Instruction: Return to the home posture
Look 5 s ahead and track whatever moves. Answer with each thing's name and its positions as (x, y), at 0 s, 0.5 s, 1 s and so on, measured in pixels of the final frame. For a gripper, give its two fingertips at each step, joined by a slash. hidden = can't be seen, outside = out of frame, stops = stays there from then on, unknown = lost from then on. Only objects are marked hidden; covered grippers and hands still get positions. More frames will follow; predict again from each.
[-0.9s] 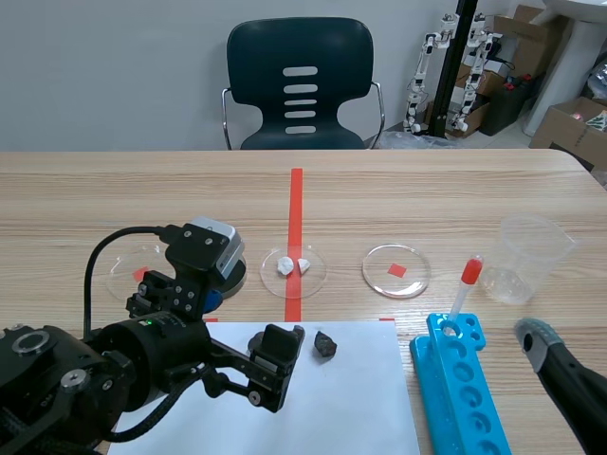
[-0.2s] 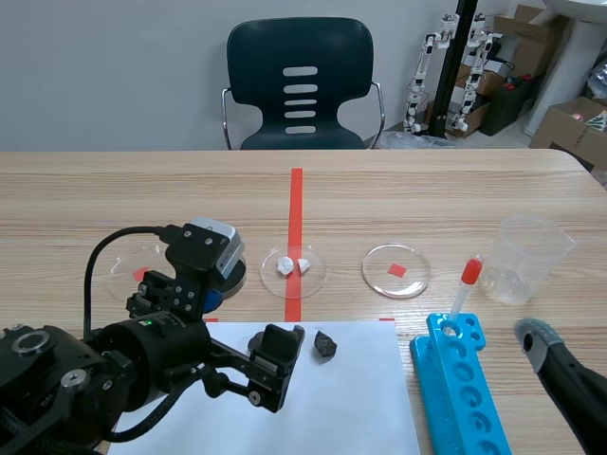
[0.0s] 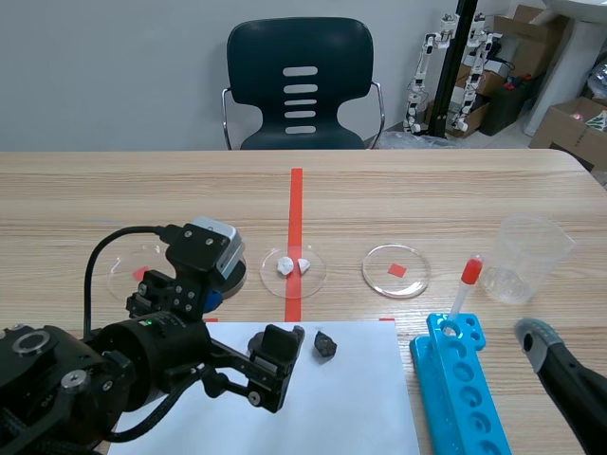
robot's left gripper: (221, 303)/(292, 332) (206, 300)/(279, 336) (140, 275)/(219, 320) (52, 274)/(136, 338) (26, 278)/(114, 356) (27, 278)/(115, 357) (27, 278)/(115, 357) (27, 278)/(115, 357) (27, 280)/(115, 358) stops

